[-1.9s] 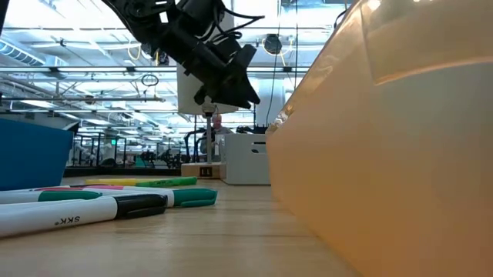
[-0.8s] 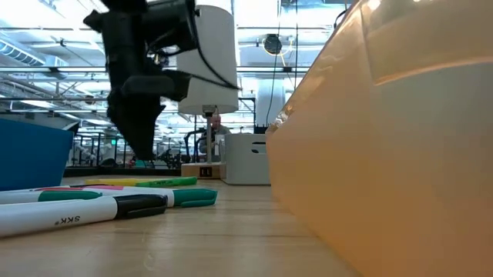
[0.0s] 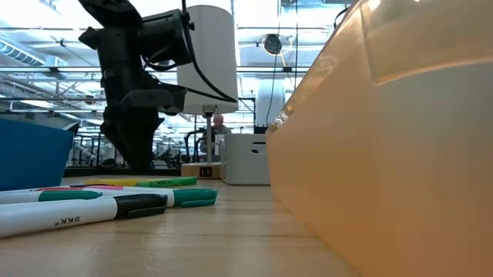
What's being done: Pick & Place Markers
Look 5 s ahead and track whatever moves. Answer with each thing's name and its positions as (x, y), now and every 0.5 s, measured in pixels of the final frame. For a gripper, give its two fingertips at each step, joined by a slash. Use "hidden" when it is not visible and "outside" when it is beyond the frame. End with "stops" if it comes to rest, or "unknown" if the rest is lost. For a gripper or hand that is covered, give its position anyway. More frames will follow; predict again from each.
yellow highlighter: (129, 182) (129, 182) (128, 182) (144, 162) (216, 98) (243, 112) hidden hidden hidden hidden hidden
robot's left gripper: (141, 174)/(148, 173) (141, 178)/(149, 178) (134, 195)/(139, 197) (141, 177)/(143, 177) (221, 98)/(223, 96) (247, 106)/(249, 104) (248, 118)/(254, 112) (231, 82)/(234, 65) (174, 93)/(178, 88) (148, 169)/(157, 173) (167, 190)/(177, 191)

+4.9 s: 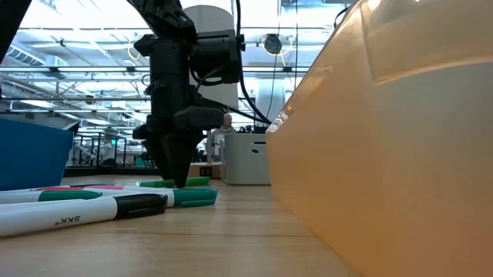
green highlighter: (173, 182) (175, 182) (155, 132) (223, 83) (251, 124) hidden hidden hidden hidden hidden hidden
robot's left gripper: (171, 188)/(180, 189) (161, 195)/(163, 195) (152, 145)/(153, 145) (228, 75)/(230, 74) (252, 127)/(254, 126) (245, 129)/(253, 124) (161, 122)/(161, 111) (118, 132)/(120, 121) (93, 171)/(102, 164) (95, 190)/(102, 186) (90, 196)/(97, 194)

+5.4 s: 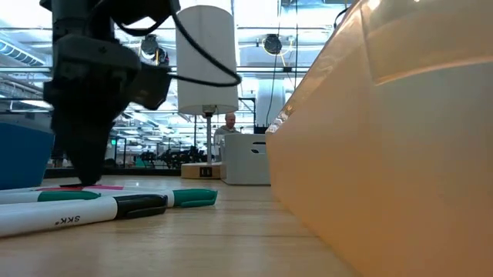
white marker with black cap: (51, 189) (51, 189) (51, 189) (51, 189) (161, 113) (270, 37) (281, 28) (283, 38) (285, 40) (289, 41) hidden
robot's left gripper: (89, 187)/(93, 183) (90, 172)/(85, 169) (75, 206)/(68, 209) (70, 205)/(68, 205) (209, 77)/(210, 76) (276, 25)/(276, 24) (286, 16)/(285, 14) (288, 25)/(288, 23) (284, 33)/(284, 30) (222, 32)/(224, 21) (206, 70)/(211, 60)
robot's right gripper: (330, 119)/(339, 124) (330, 119)/(339, 124) (330, 119)/(339, 124) (330, 119)/(339, 124) (311, 80)/(313, 90) (291, 57)/(289, 68) (272, 44)/(270, 56) (266, 45)/(265, 52) (266, 51)/(266, 52) (291, 53)/(289, 55) (379, 48)/(371, 56)

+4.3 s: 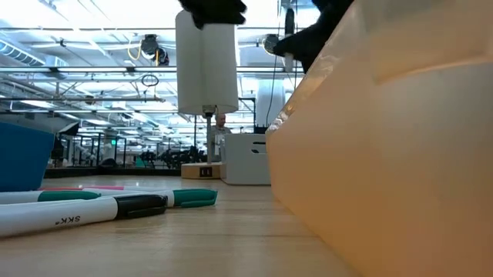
pink highlighter: (100, 190) (100, 190) (100, 190) (102, 190) (112, 191) (123, 192) (128, 193) (186, 92) (254, 20) (288, 14) (294, 9)
white marker with red cap: (91, 194) (91, 194) (91, 194) (92, 194) (95, 196) (98, 197) (86, 199) (71, 201) stops
white SKK marker with black cap: (79, 213) (79, 213) (79, 213) (81, 214) (92, 216) (103, 219) stops
robot's left gripper: (247, 24)/(248, 14) (206, 59)/(212, 49) (199, 78)/(199, 62) (174, 114)/(166, 98) (149, 174)/(139, 178) (134, 206)/(118, 216) (130, 210)/(122, 216) (186, 112)/(185, 112) outside (300, 2)/outside outside
robot's right gripper: (273, 49)/(272, 51) (366, 38)/(361, 43) (402, 70)/(369, 96) (414, 70)/(365, 96) outside/(333, 29) (367, 6)/(335, 35) (367, 8)/(336, 36) (368, 12)/(336, 40) (311, 17)/(301, 33) outside outside/(299, 3)

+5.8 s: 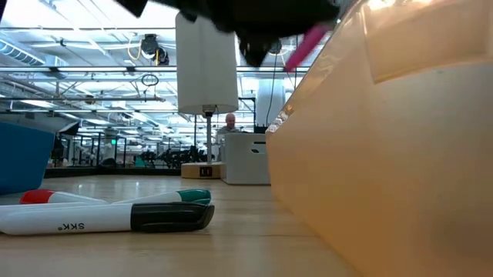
white marker with green cap: hidden hidden hidden hidden (5, 203) (18, 194) (114, 118) (260, 2) hidden hidden (259, 20)
robot's left gripper: (329, 17)/(329, 11) (330, 43)/(335, 14) (72, 109)/(34, 80) outside outside outside (169, 42)/(164, 39) outside outside outside (268, 9)/(267, 11)
robot's right gripper: outside outside outside outside outside outside (319, 16)/(315, 22) (306, 2)/(299, 17) outside (289, 9)/(277, 26) (285, 10)/(275, 28)

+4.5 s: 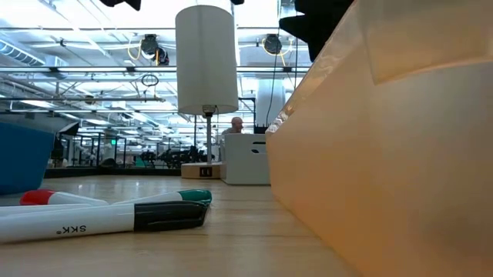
white marker with green cap: hidden (259, 20) (247, 30) (235, 40) (248, 41) (257, 41) (258, 40) hidden hidden hidden hidden
robot's left gripper: outside (268, 9)/(267, 11) (241, 53)/(238, 57) (254, 51)/(251, 55) (261, 41)/(258, 45) (263, 42)/(260, 47) (261, 36)/(265, 47) (241, 37)/(248, 31) (173, 42)/(175, 33) outside outside
robot's right gripper: (289, 9)/(277, 26) (285, 10)/(275, 28) (276, 27)/(271, 48) (255, 37)/(251, 56) (243, 29)/(238, 49) (240, 33)/(238, 40) (236, 36)/(235, 39) (257, 23)/(257, 25) outside (375, 45)/(348, 70) outside/(370, 51)

